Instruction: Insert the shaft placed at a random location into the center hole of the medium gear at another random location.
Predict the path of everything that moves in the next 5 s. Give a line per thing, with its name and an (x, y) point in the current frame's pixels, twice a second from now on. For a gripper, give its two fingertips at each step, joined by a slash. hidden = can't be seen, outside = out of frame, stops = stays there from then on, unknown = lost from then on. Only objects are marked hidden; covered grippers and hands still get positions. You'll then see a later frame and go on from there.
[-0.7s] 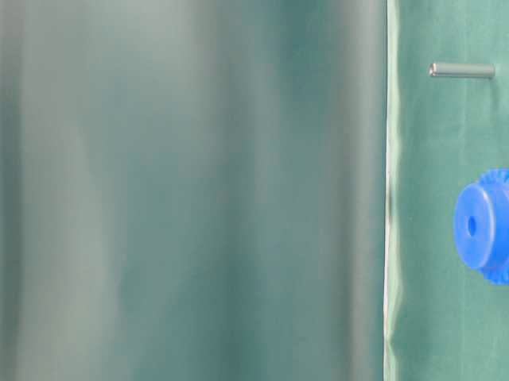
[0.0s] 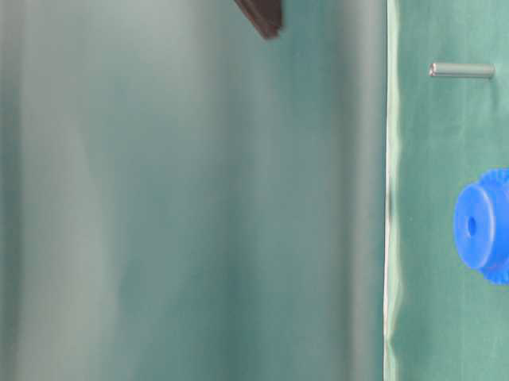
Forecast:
silver metal shaft: (462, 70) (462, 70) (462, 70) (461, 70) (426, 82) (386, 90) (388, 122) (393, 207) (403, 226) (434, 226) (473, 225)
black robot gripper: (278, 29)/(270, 37) (374, 59)/(357, 61) (450, 84)/(427, 81) (440, 85)/(428, 83) (401, 95)/(395, 93) (361, 105)/(355, 102) (361, 137)/(356, 134) (361, 223)/(356, 219) (370, 243)/(365, 238) (404, 244)/(397, 239) (445, 243)/(437, 238)

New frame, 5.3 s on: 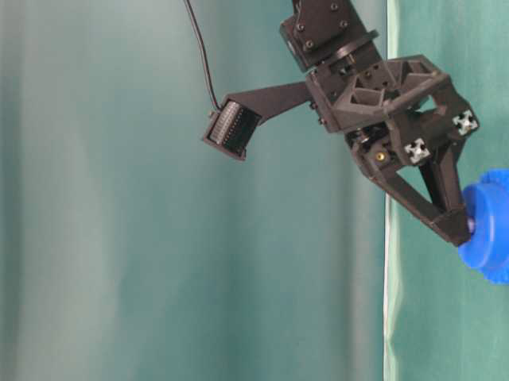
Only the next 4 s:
black robot gripper: (462, 242)/(454, 237) (463, 243)/(453, 237) (469, 247)/(442, 232) (443, 252)/(414, 233) (371, 237)/(352, 220) (365, 143)/(346, 141) (323, 45)/(311, 60) (301, 7)/(293, 28) (299, 5)/(292, 26)

